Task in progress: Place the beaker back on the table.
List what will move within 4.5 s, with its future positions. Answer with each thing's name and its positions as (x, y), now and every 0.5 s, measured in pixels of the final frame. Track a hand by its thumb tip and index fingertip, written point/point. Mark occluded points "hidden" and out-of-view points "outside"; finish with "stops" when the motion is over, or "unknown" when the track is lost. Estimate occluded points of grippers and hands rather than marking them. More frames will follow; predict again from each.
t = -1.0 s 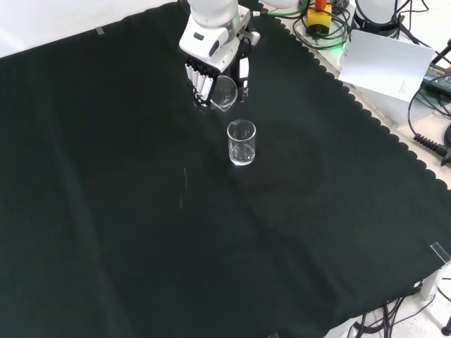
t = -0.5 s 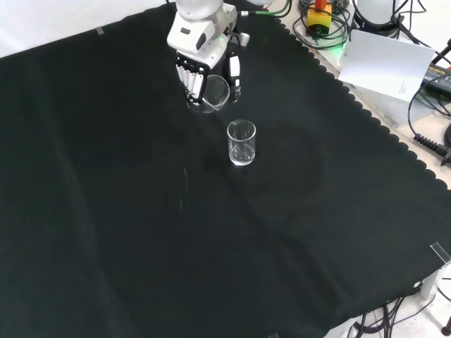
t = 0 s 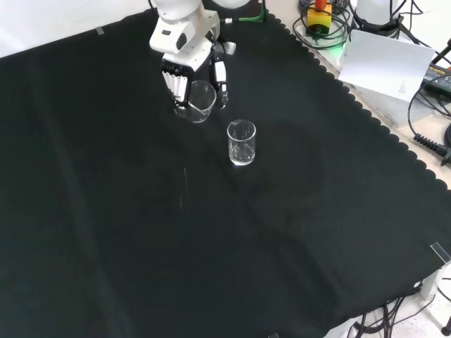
clear glass beaker with spout: (197, 101) (190, 115) (183, 129) (179, 140) (175, 148) (173, 151) (174, 150) (172, 148) stops
white five-fingered robot hand: (222, 105)/(181, 108) (213, 117)/(172, 121) (204, 130)/(164, 133) (199, 141)/(159, 145) (195, 149)/(155, 152) (193, 151)/(153, 154) (193, 150)/(153, 153) (191, 148)/(148, 149) (191, 140)/(147, 142) (193, 125)/(142, 127)

